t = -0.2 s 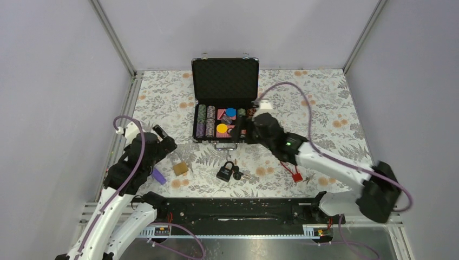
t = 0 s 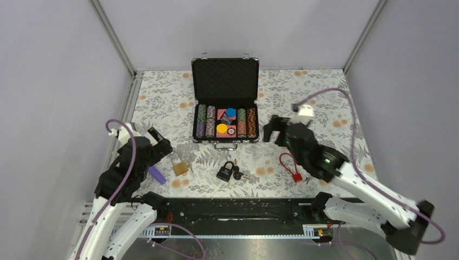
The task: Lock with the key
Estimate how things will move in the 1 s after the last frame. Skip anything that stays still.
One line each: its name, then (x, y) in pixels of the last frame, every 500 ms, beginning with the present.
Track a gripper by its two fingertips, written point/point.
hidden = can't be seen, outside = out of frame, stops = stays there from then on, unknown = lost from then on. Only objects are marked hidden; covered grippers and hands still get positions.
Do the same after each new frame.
robot's left gripper: (148, 154)/(168, 141) (133, 153)/(154, 140) unknown
robot's right gripper: (264, 126)/(286, 128) (353, 138)/(372, 150) unknown

